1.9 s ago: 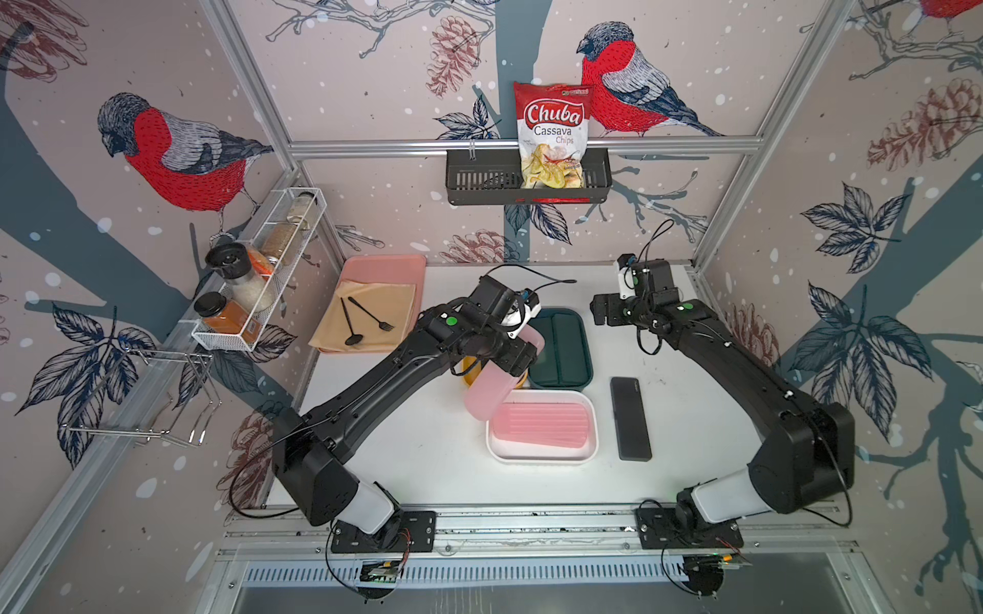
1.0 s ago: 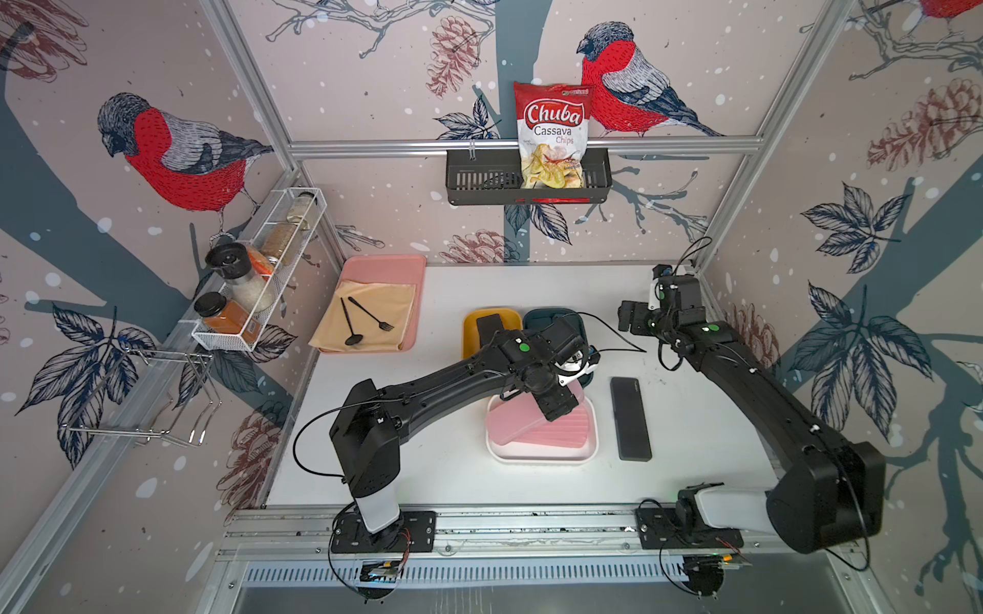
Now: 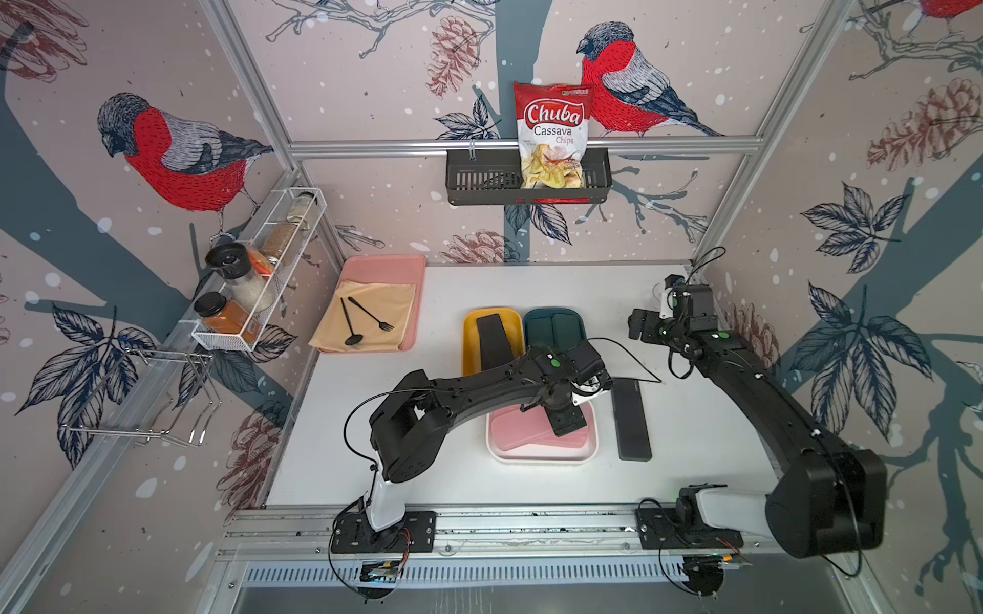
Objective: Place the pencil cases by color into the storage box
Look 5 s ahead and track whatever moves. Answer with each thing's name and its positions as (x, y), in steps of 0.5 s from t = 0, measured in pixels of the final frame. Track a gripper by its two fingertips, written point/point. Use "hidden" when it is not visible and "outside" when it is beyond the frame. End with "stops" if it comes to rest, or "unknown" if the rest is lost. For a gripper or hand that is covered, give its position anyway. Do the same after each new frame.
black pencil case: (630, 418) (630, 418) (630, 418) (630, 418) (630, 418) (630, 418) (630, 418) (630, 416) (630, 401) (617, 373) (580, 355)
robot's left gripper: (559, 400)/(572, 430) (562, 404)/(576, 437) (567, 398)/(582, 433) (569, 379)/(589, 416) (545, 353)/(578, 378) (520, 344)/(557, 360) (497, 338)/(535, 348) (493, 339)/(531, 346) (482, 340)/(520, 341) (469, 339)/(507, 336) (451, 331)/(488, 324)
robot's right gripper: (630, 320)/(667, 325) (635, 322)/(672, 328) (636, 325)/(674, 331) (629, 357)/(665, 365) (612, 374)/(648, 380) (608, 392)/(645, 398) (606, 402)/(642, 409) (612, 405)/(639, 409) (617, 386)/(645, 393) (608, 353)/(636, 358) (572, 335)/(599, 337)

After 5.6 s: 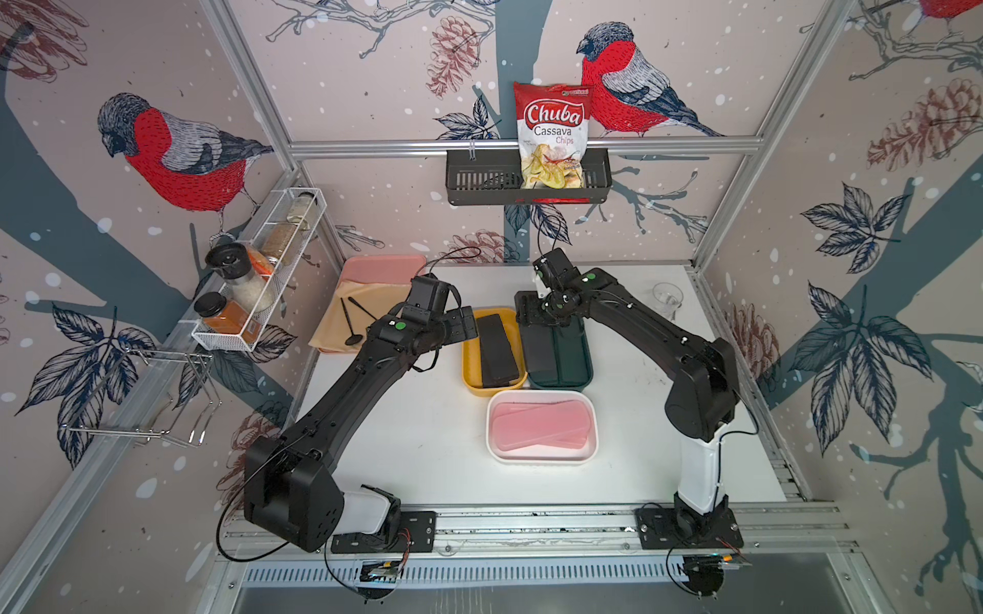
black pencil case: (536, 333) (507, 336) (478, 339) (475, 341) (476, 342) (479, 342) (482, 345) stops
robot's left gripper: (436, 331)/(472, 322) (429, 331)/(465, 321) (426, 334)/(463, 324) (419, 336)/(456, 326) (412, 338)/(450, 328) (409, 339)/(447, 329) (409, 340)/(446, 330) (406, 338)/(444, 331) (403, 338)/(441, 332) (403, 339)/(441, 333) (403, 328)/(440, 322)
robot's right gripper: (517, 319)/(543, 319) (483, 317)/(507, 317) (458, 326)/(481, 326) (454, 330)/(478, 329) (460, 329)/(483, 328) (462, 329)/(486, 328) (465, 330)/(491, 329) (465, 333)/(491, 333) (466, 334)/(492, 335) (466, 332)/(496, 333) (481, 311)/(514, 313)

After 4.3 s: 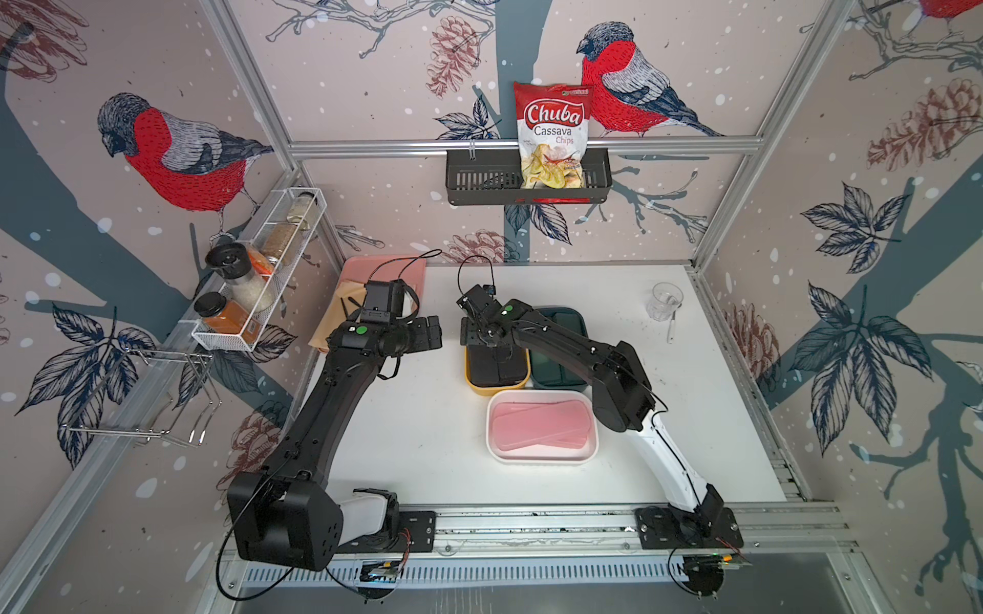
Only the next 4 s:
robot's left gripper: (402, 339)/(440, 332) (403, 336)/(441, 330) (388, 317)/(427, 310) (334, 352)/(376, 334) (355, 368)/(392, 354) (368, 356)/(405, 347) stops
robot's right gripper: (466, 334)/(495, 335) (467, 324)/(498, 325) (531, 305)/(564, 308) (638, 315)/(673, 326) (652, 323)/(689, 330) (668, 335)/(697, 348) (634, 305)/(670, 308) (653, 335)/(691, 344) (655, 338)/(693, 347)

